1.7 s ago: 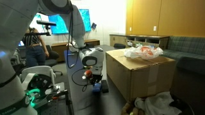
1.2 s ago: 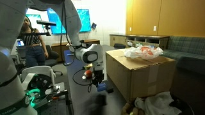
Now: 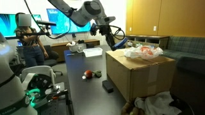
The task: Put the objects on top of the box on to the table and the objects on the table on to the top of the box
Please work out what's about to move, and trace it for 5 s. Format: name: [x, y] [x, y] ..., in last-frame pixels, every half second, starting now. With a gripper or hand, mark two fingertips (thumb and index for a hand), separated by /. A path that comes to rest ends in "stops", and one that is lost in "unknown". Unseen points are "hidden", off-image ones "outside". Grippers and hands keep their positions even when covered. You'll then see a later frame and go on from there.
blue eraser: [120, 43] [124, 43] [128, 42] hidden hidden hidden hidden hidden hidden hidden hidden
black eraser: [108, 86] [108, 86] [108, 86] [108, 86] [108, 86] [108, 86] [108, 86] [104, 88] [101, 88] stops
large cardboard box: [140, 74] [140, 74] [140, 74] [140, 74] [140, 74] [140, 74] [137, 75] [131, 77] [129, 78] [130, 77] [131, 77]
white and orange plastic bag: [143, 52] [143, 52] [143, 52] [144, 52] [144, 52] [144, 52] [142, 53] [135, 54] stops
human hand on the left: [43, 27]/[45, 27] [45, 31]/[48, 32] [48, 35]/[50, 36] [46, 33]/[48, 33] [38, 29]/[40, 29] [25, 26]/[27, 25] [17, 25]/[19, 25] [15, 23]/[18, 23] [16, 19]/[18, 19] [18, 22]/[20, 22] [21, 27]/[23, 27]
human hand on the right: [45, 56]/[47, 58] [45, 56]/[47, 58] [45, 56]/[47, 58] [45, 56]/[47, 58] [45, 56]/[47, 58] [45, 56]/[47, 58] [44, 56]/[46, 58] [41, 56]/[43, 58] [40, 56]/[41, 58] [40, 55]/[42, 58] [41, 55]/[43, 57]
gripper: [115, 51]/[114, 51] [126, 45]/[123, 46] [126, 47]/[124, 47] [129, 48]/[126, 49] [132, 47]/[126, 47] [126, 51]/[118, 51] [115, 59]/[109, 58] [104, 63]/[100, 61] [106, 60]/[102, 60] [100, 57]/[97, 57] [98, 70]/[96, 67]

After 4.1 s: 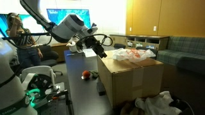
large cardboard box: [129, 78] [130, 77] [131, 77] [133, 76] [138, 75] [142, 74] [144, 73] stops
white and orange plastic bag: [133, 55] [134, 55] [135, 54] [137, 54] [141, 53] [146, 52] [148, 52] stops
white cloth: [157, 105] [157, 105] [158, 104] [159, 104] [161, 102] [163, 101] stops
human hand on the left: [16, 18]/[18, 18] [19, 23]/[21, 23] [21, 28]/[24, 28] [24, 32]/[27, 32] [27, 34]/[29, 34] [30, 36]/[32, 36] [24, 33]/[27, 33] [18, 30]/[20, 30] [17, 32]/[20, 32] [18, 34]/[20, 34] outside
human hand on the right: [39, 56]/[41, 58] [40, 55]/[42, 58] [41, 55]/[43, 57] [42, 54]/[44, 57] [42, 54]/[44, 57] [43, 54]/[44, 57] [43, 55]/[45, 57] [43, 56]/[45, 58] [44, 55]/[46, 58] stops
gripper: [106, 57]/[103, 58] [98, 60]/[95, 60] [100, 72]/[98, 69] [110, 74]/[108, 69] [115, 72]/[114, 67] [121, 69]/[119, 64] [121, 72]/[119, 66] [107, 79]/[108, 73] [90, 84]/[96, 78] [91, 81]/[99, 76] [94, 82]/[103, 79]

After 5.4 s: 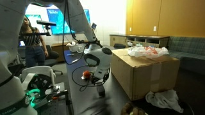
black eraser: [101, 88] [101, 88] [101, 88] [101, 88] [101, 88] [102, 85] [104, 72] [110, 58] [122, 44] [130, 44] [135, 46]
human hand on the left: outside outside outside outside outside outside outside [39, 29]/[41, 29] [44, 35]/[46, 35] [48, 36]/[51, 36] [51, 36]/[53, 37]
gripper: [94, 85]/[103, 82] [94, 86]/[103, 84] [93, 88]/[102, 87] [94, 88]/[102, 87] [97, 88]/[102, 87] [96, 89]/[101, 87] [96, 80]/[100, 78] [108, 59]/[109, 58] [122, 46]/[120, 46] [130, 47]/[128, 46] [136, 47]/[134, 46]

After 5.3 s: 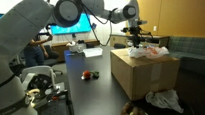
human hand on the left: [50, 37]/[53, 37] outside outside outside outside outside outside [15, 38]/[17, 39] [21, 39]/[23, 39] [19, 36]/[21, 36] outside
human hand on the right: [45, 56]/[47, 58] [45, 56]/[47, 58] [45, 55]/[47, 57] [41, 55]/[43, 58] [38, 55]/[39, 58] [37, 55]/[39, 57] [35, 55]/[37, 57] [36, 53]/[38, 55] stops
gripper: [138, 49]/[136, 48] [141, 50]/[137, 48] [137, 45]/[132, 43] [128, 50]/[123, 48] [120, 57]/[117, 55] [110, 61]/[108, 59] [89, 71]/[90, 68] [81, 77]/[81, 73] [91, 70]/[88, 67] [87, 70]/[84, 67] [83, 70]/[79, 67]

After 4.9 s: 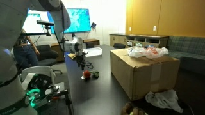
red plush radish with green leaves: [90, 74] [90, 75] [91, 75] [92, 75] [92, 75] [95, 72] [99, 68] [110, 59] [124, 48] [130, 43] [130, 42]
human hand on the left: outside outside outside outside outside outside [37, 27]/[39, 27] [41, 29]/[43, 29] [46, 32]/[49, 32] [50, 33]/[52, 34] [51, 33]/[53, 34]
human hand on the right: [36, 53]/[38, 55] [36, 53]/[38, 55] [36, 53]/[38, 55] [36, 53]/[38, 55] [36, 53]/[38, 55] [38, 54]/[41, 56] [41, 54]/[43, 56] stops
gripper: [83, 70]/[79, 67] [84, 72]/[81, 69] [88, 76]/[85, 72] [91, 77]/[88, 74] [89, 77]/[88, 76] [87, 76]/[87, 76] [93, 70]/[93, 70] [107, 55]/[107, 55] [125, 44]/[124, 44] [130, 44]/[129, 44] [129, 41]/[128, 41]

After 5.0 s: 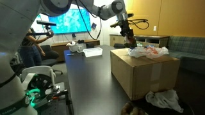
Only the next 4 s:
red plush radish with green leaves: [130, 42] [129, 47] [130, 48] [131, 49] stops
white and orange plastic bag: [148, 52] [148, 52] [149, 53] [151, 53] stops
human hand on the left: [51, 33]/[53, 34] [50, 38]/[52, 38] outside outside outside outside outside outside outside
gripper: [129, 41]/[128, 41] [128, 47]/[127, 47] [131, 53]/[129, 52] [135, 47]/[129, 47] [139, 40]/[130, 40] [142, 42]/[132, 42] [135, 42]/[125, 42] [122, 46]/[113, 45] [112, 57]/[105, 55]

